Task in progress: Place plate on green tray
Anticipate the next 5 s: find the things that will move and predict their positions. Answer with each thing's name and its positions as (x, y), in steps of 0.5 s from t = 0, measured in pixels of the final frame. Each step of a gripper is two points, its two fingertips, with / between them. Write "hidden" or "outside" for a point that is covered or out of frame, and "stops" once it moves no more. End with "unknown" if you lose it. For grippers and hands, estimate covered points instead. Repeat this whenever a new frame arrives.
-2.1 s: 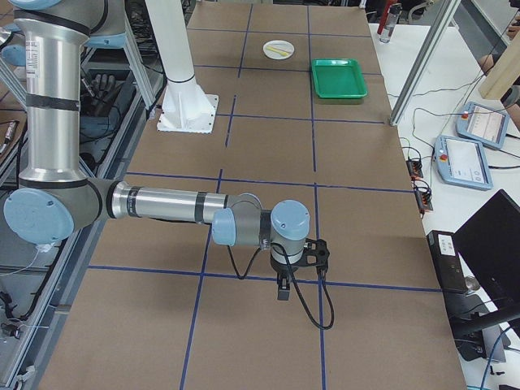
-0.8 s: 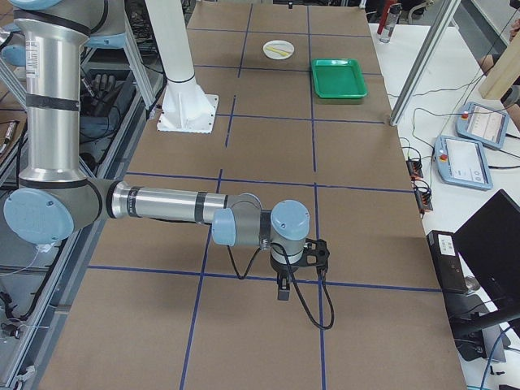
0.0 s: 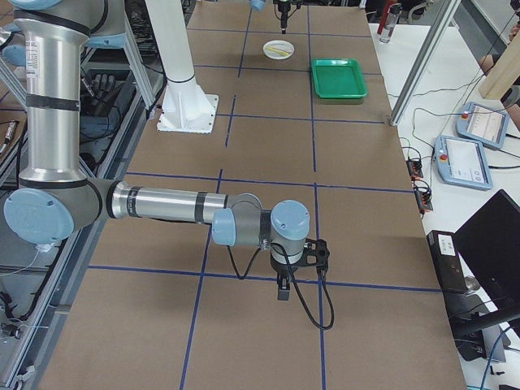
white plate with yellow utensil: (279, 50) (279, 50) (279, 50) (278, 50) (277, 50) (276, 51) (276, 49) (280, 43) (291, 43) (315, 52) (327, 60)
right gripper: (284, 34)/(284, 29) (283, 38)/(283, 34) (283, 42)/(283, 38) (282, 45)/(282, 42) (281, 45)/(281, 43) (279, 45)/(279, 43) (279, 43)/(279, 41) (281, 38)/(281, 36) (290, 37)/(290, 35) (311, 45)/(310, 44) (320, 52)/(319, 51)

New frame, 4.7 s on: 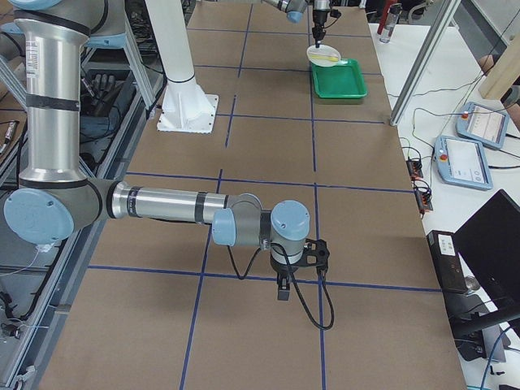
white plate with yellow utensil: (323, 55) (329, 63) (334, 70) (339, 77) stops
right gripper: (318, 48)/(317, 46) (322, 54)/(321, 53) (326, 61)/(324, 59) (329, 68)/(328, 66) (332, 64)/(326, 62) (333, 56)/(323, 55) (329, 40)/(324, 38) (325, 23)/(324, 20) outside outside outside

